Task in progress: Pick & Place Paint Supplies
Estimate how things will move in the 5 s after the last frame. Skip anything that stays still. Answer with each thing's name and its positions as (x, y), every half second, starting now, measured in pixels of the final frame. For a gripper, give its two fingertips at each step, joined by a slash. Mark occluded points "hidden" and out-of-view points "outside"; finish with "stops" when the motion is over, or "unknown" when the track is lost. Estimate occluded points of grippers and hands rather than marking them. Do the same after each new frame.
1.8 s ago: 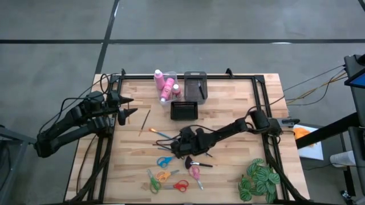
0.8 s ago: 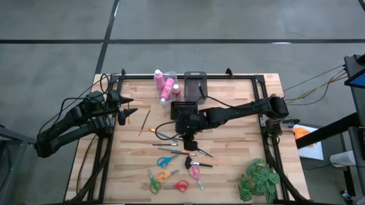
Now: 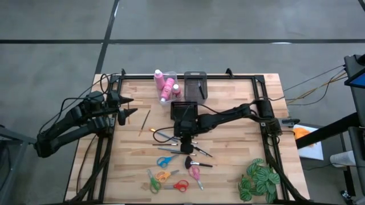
thin black paintbrush: (187, 141) (187, 141) (187, 141) (187, 141) (186, 138) (186, 138) (188, 134) (190, 116) (191, 98) (193, 79) (192, 83)
robot's right gripper: (180, 141)/(181, 137) (179, 141)/(180, 138) (181, 142)/(181, 139) (181, 139)/(181, 138) (181, 139)/(181, 139) (181, 138)/(181, 138) (182, 134)/(182, 134) (188, 113)/(188, 113) (191, 89)/(191, 89) (190, 76)/(191, 76) (189, 83)/(189, 83)

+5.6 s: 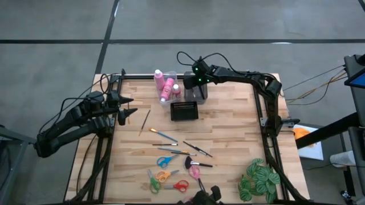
robot's right gripper: (189, 83)/(190, 83) (188, 83)/(191, 83) (188, 84)/(190, 83) (187, 82)/(189, 81) (187, 83)/(189, 82) (187, 83)/(189, 82) (187, 76)/(189, 75) (189, 85)/(190, 83) (187, 104)/(188, 101) (193, 122)/(194, 118) (200, 125)/(201, 121)

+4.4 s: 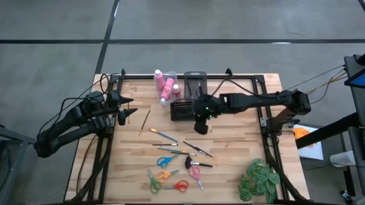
robot's right gripper: (191, 119)/(191, 116) (200, 125)/(200, 121) (202, 128)/(203, 124) (204, 133)/(204, 130) (206, 141)/(207, 138) (201, 149)/(202, 146) (195, 149)/(196, 146) (200, 148)/(202, 145) stops

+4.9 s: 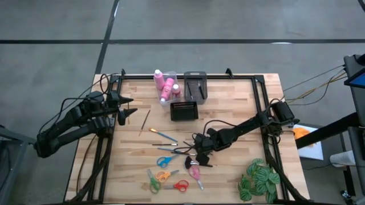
short black brush with silver band: (204, 150) (204, 149) (203, 149) (203, 144) (200, 118) hidden hidden hidden hidden (191, 93) (191, 93)
robot's right gripper: (200, 149)/(201, 147) (201, 148)/(201, 147) (200, 148)/(200, 147) (198, 147)/(198, 146) (199, 120)/(200, 120) (197, 94)/(197, 93) (195, 86)/(195, 86) (195, 89)/(196, 89) (195, 89)/(197, 88) (194, 88)/(196, 87) (199, 100)/(200, 97)

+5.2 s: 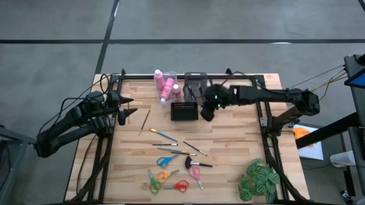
long black paintbrush with silver tip: (195, 148) (195, 148) (195, 148) (195, 148) (195, 148) (195, 148) (196, 147) (197, 142) (199, 119) (200, 101) (199, 94)
robot's right gripper: (201, 107)/(203, 105) (200, 128)/(202, 126) (196, 139)/(198, 137) (192, 148)/(194, 145) (192, 149)/(193, 147) (193, 148)/(193, 147) (193, 148)/(193, 147) (194, 144)/(195, 143) (194, 126)/(194, 126) (197, 106)/(197, 106) (194, 87)/(195, 87)

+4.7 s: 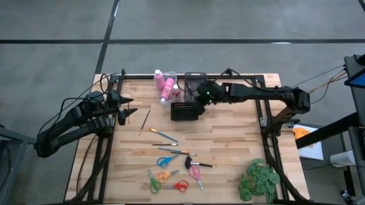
robot's right gripper: (195, 99)/(195, 98) (194, 82)/(195, 82) (195, 85)/(196, 85) (196, 88)/(196, 88) (195, 88)/(198, 88) (193, 88)/(196, 88) (193, 93)/(195, 92) (204, 122)/(205, 119) (210, 150)/(211, 147) (207, 156)/(207, 152) (201, 163)/(201, 159)

